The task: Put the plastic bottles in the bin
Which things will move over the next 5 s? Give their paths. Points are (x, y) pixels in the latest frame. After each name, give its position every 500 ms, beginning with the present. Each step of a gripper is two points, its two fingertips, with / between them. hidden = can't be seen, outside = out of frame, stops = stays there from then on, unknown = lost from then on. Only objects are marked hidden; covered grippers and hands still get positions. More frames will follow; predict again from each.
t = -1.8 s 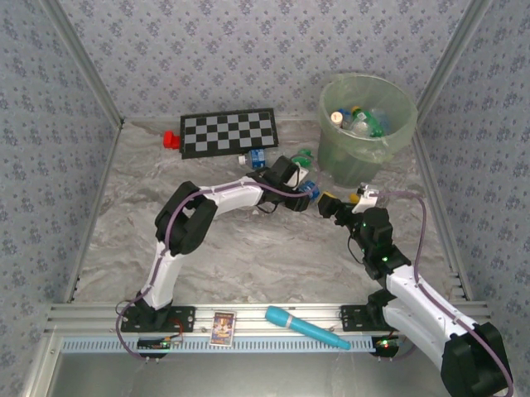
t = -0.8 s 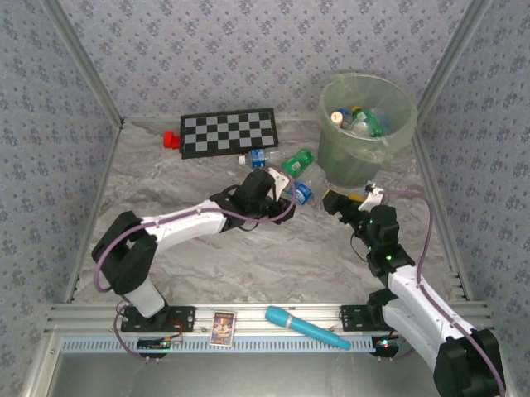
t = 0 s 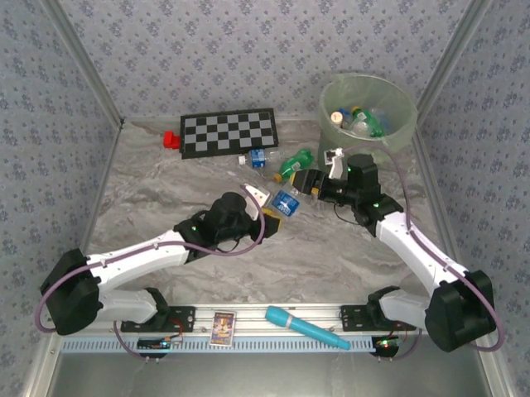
clear bottle with blue label: (289, 198) (297, 188) (314, 168) (361, 120) (368, 118) (375, 116) (381, 114) (381, 112) stops
robot's left gripper: (273, 215)/(279, 219) (269, 216)/(279, 224) (249, 205)/(274, 220) (238, 213)/(263, 226) (234, 215)/(258, 227) (232, 218)/(255, 230) (233, 219)/(256, 231) (232, 219)/(256, 231) (225, 217)/(252, 225) (233, 207)/(260, 212) (236, 196)/(263, 199)
robot's right gripper: (291, 178)/(305, 184) (287, 182)/(297, 187) (319, 141)/(332, 146) (378, 91)/(398, 98) (403, 77)/(425, 82) (401, 96)/(422, 102) (397, 95)/(431, 105) (394, 94)/(428, 103) (359, 106)/(395, 114) (331, 172)/(362, 176) (309, 196)/(337, 199)

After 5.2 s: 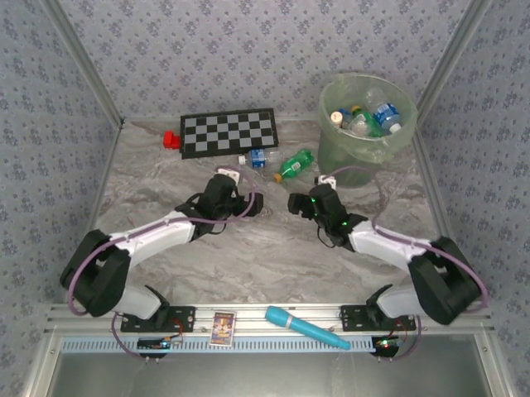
green plastic bottle: (295, 165) (294, 163) (294, 162) (295, 163) (296, 162) (290, 157) (325, 120) (360, 90) (360, 78) (345, 98) (341, 109)
robot's left gripper: (231, 195)/(257, 197) (210, 203)/(237, 204) (201, 213)/(228, 213) (201, 213)/(228, 213) (202, 214)/(228, 213) (201, 206)/(228, 205) (202, 205)/(229, 205) (202, 205)/(228, 205) (199, 208)/(224, 209) stops
robot's right gripper: (295, 197)/(320, 201) (274, 181)/(289, 189) (273, 170)/(285, 180) (281, 174)/(286, 178) (286, 185)/(292, 188) (281, 184)/(288, 184) (306, 159)/(314, 158) (347, 110)/(353, 115) (338, 89)/(341, 97) (333, 76)/(338, 98) (329, 69)/(342, 97)

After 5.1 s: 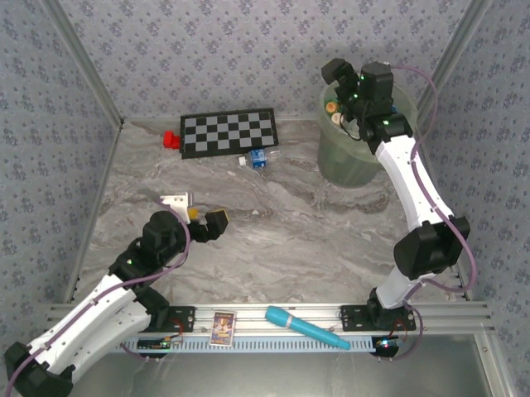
clear bottle with blue label: (261, 158) (261, 158) (261, 158) (261, 158) (261, 158) (261, 157) (261, 156) (264, 161) (266, 152) (307, 121) (354, 91)
robot's left gripper: (197, 211)/(223, 211) (200, 213)/(226, 212) (203, 206)/(231, 203) (197, 203)/(224, 200) (189, 214)/(215, 212) (187, 217)/(213, 216) (187, 217)/(213, 216) (187, 217)/(213, 216) (185, 218)/(210, 216) (185, 214)/(210, 212) (193, 215)/(217, 215)
robot's right gripper: (329, 69)/(343, 96) (312, 106)/(335, 122) (285, 183)/(311, 186) (265, 179)/(286, 188) (255, 160)/(267, 176) (263, 149)/(270, 167) (266, 149)/(269, 161) (266, 160)/(271, 170) (264, 150)/(274, 156) (302, 121)/(315, 125) (359, 83)/(375, 88)

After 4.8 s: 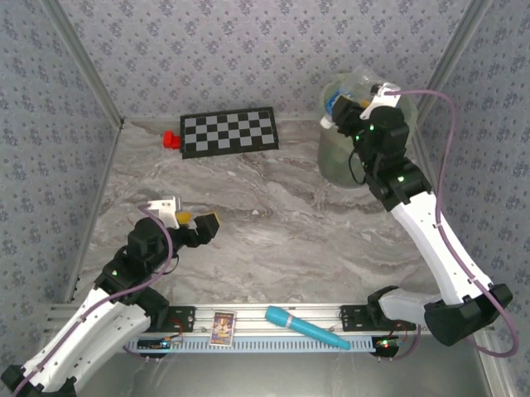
clear bottle with blue label: (349, 94) (361, 87) (361, 81) (355, 91) (355, 93) (355, 94) (355, 98) stops
robot's left gripper: (190, 215)/(215, 214) (199, 215)/(222, 217) (200, 214)/(223, 217) (200, 213)/(223, 217) (200, 213)/(223, 217) (201, 214)/(225, 216) (203, 212)/(227, 215) (202, 211)/(226, 214) (191, 210)/(217, 208) (170, 212)/(200, 204) (158, 205)/(190, 202)
robot's right gripper: (343, 98)/(358, 103) (359, 79)/(375, 83) (361, 71)/(375, 75) (347, 76)/(380, 84) (365, 67)/(396, 79) (368, 64)/(395, 78) (357, 89)/(385, 101) (366, 86)/(394, 99) (350, 96)/(383, 105) (330, 180)/(362, 178) (359, 197)/(389, 202)

